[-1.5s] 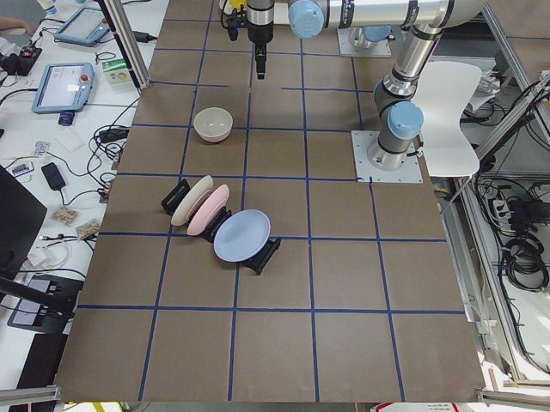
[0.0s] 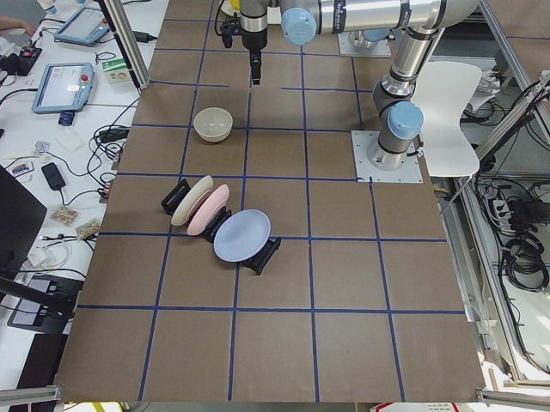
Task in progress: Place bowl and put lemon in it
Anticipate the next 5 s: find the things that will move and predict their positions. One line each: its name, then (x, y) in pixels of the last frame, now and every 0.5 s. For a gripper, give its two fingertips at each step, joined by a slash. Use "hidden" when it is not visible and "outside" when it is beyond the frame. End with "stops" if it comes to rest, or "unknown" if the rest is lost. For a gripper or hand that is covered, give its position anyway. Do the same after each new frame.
cream bowl: (213, 124) (213, 124) (213, 124) (213, 124) (213, 124) (215, 115) (218, 100) (225, 88) (238, 79) (244, 76) (245, 78)
right gripper: (256, 84)/(256, 78) (241, 103)/(241, 96) (226, 122)/(227, 114) (218, 137)/(219, 128) (216, 149)/(217, 139) (217, 140)/(218, 132) (219, 120)/(219, 114) (226, 105)/(226, 100) (238, 95)/(238, 91) (244, 92)/(244, 88) (242, 94)/(242, 87)
left gripper: (253, 36)/(253, 30) outside outside outside outside outside outside outside outside outside (241, 28)/(241, 22)

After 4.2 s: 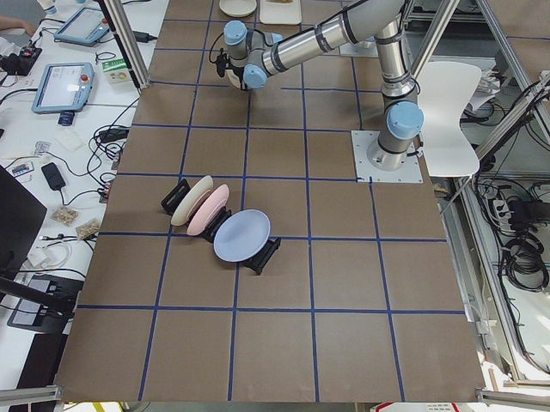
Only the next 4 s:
yellow lemon: hidden (238, 8) hidden hidden (240, 69) (243, 73) (245, 77) stops
right gripper: (243, 90)/(243, 87) (244, 93)/(244, 88) (240, 94)/(240, 86) (241, 87)/(242, 79) (245, 79)/(245, 73) (251, 77)/(251, 71) (256, 75)/(256, 69) (261, 75)/(261, 68) (264, 76)/(264, 70)
left gripper: outside (242, 15)/(242, 9) (241, 41)/(241, 34) (241, 60)/(241, 53) (241, 72)/(241, 65) (240, 62)/(240, 55) (239, 52)/(239, 46) (244, 44)/(244, 38) (255, 39)/(255, 33)

